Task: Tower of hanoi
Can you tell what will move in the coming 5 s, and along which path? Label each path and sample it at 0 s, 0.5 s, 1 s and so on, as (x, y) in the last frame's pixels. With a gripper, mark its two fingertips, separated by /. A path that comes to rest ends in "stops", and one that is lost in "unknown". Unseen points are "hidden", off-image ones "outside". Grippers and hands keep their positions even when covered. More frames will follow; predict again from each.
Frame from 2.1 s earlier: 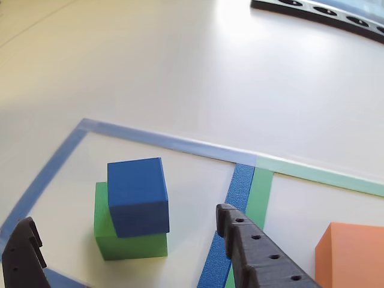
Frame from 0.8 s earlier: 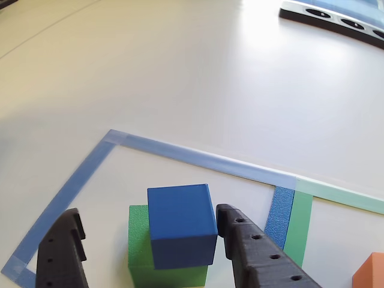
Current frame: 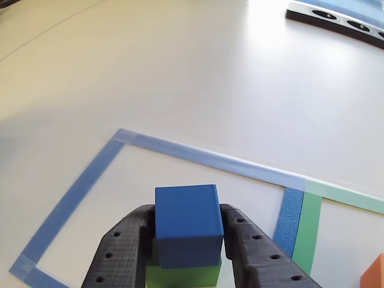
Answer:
green cube: (182, 247) (185, 248) hidden hidden hidden (1, 280) hidden hidden hidden hidden hidden

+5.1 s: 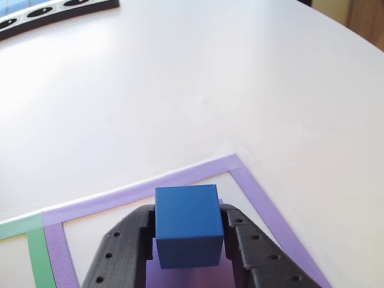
small blue cube: (189, 227) (188, 221) (185, 228) (195, 223) (228, 173) (260, 123) (362, 127) hidden hidden hidden hidden
green cube: hidden hidden hidden hidden hidden (34, 177) (104, 102) (102, 138) (99, 174) (97, 210) (129, 207)
black robot gripper: (151, 206)/(223, 206) (145, 206)/(223, 206) (120, 207)/(222, 206) (106, 209)/(221, 206) (148, 209)/(221, 206) (190, 209)/(221, 206) (164, 207)/(221, 206) (116, 212)/(221, 206) (68, 217)/(221, 206) (20, 221)/(221, 206) (20, 222)/(221, 206)

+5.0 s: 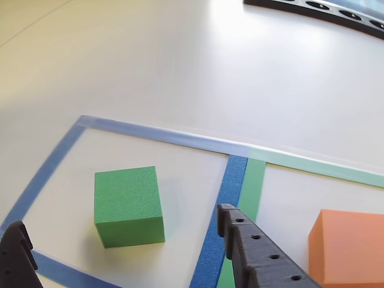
green cube: (129, 207) (134, 213) (139, 219) (142, 226) (143, 224) (171, 223) (177, 223) stops
black robot gripper: (20, 222)/(221, 206) (20, 222)/(221, 206) (20, 222)/(221, 206) (24, 220)/(221, 206) (69, 211)/(221, 206) (117, 207)/(223, 206) (127, 206)/(224, 206) stops

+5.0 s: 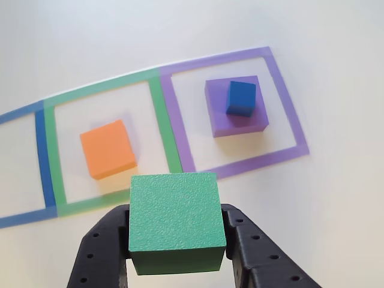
small blue cube: (241, 99) (300, 134) (359, 170) hidden hidden hidden (340, 269) (268, 163) (171, 89) (90, 89) (107, 159)
green cube: (177, 223) (177, 223) (177, 223) (177, 223) (176, 225) (175, 234) (165, 277) (119, 201) (55, 156) (2, 172) hidden
black robot gripper: (127, 206)/(224, 206) (127, 206)/(224, 206) (127, 206)/(224, 206) (127, 206)/(224, 206) (126, 206)/(223, 206) (102, 207)/(221, 206) (133, 207)/(221, 206) (180, 208)/(221, 206) (179, 208)/(221, 206) (124, 208)/(221, 206) (74, 215)/(221, 206)

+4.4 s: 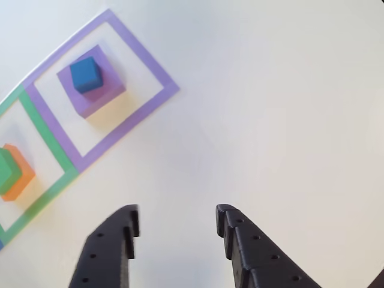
small blue cube: (86, 75) (104, 145) (121, 215) (132, 213) (156, 206) (177, 214) (182, 219) (188, 220) stops
green cube: (2, 172) hidden hidden hidden hidden hidden hidden hidden hidden (71, 283) (133, 142)
black robot gripper: (134, 206)/(221, 206) (84, 213)/(221, 206) (34, 221)/(221, 206) (32, 220)/(221, 206) (40, 217)/(221, 206) (58, 213)/(221, 206) (106, 207)/(221, 206) (151, 206)/(223, 206) stops

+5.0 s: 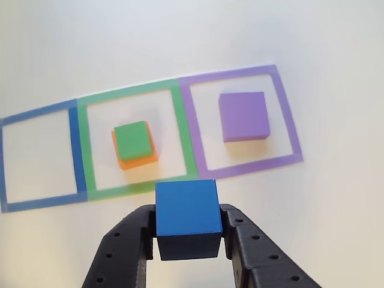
small blue cube: (188, 220) (188, 220) (188, 220) (188, 220) (188, 220) (188, 220) (186, 241) (186, 279) (132, 238) (67, 194) (11, 221)
green cube: (133, 142) (159, 191) (177, 239) (178, 256) (174, 246) (172, 241) (172, 259) (176, 283) (128, 240) (68, 198) (12, 224)
black robot gripper: (151, 206)/(223, 206) (151, 206)/(223, 206) (151, 206)/(223, 206) (151, 206)/(223, 206) (151, 206)/(223, 206) (150, 206)/(222, 206) (98, 208)/(221, 206) (128, 207)/(221, 206) (164, 208)/(221, 206) (169, 210)/(221, 206) (67, 214)/(221, 206)

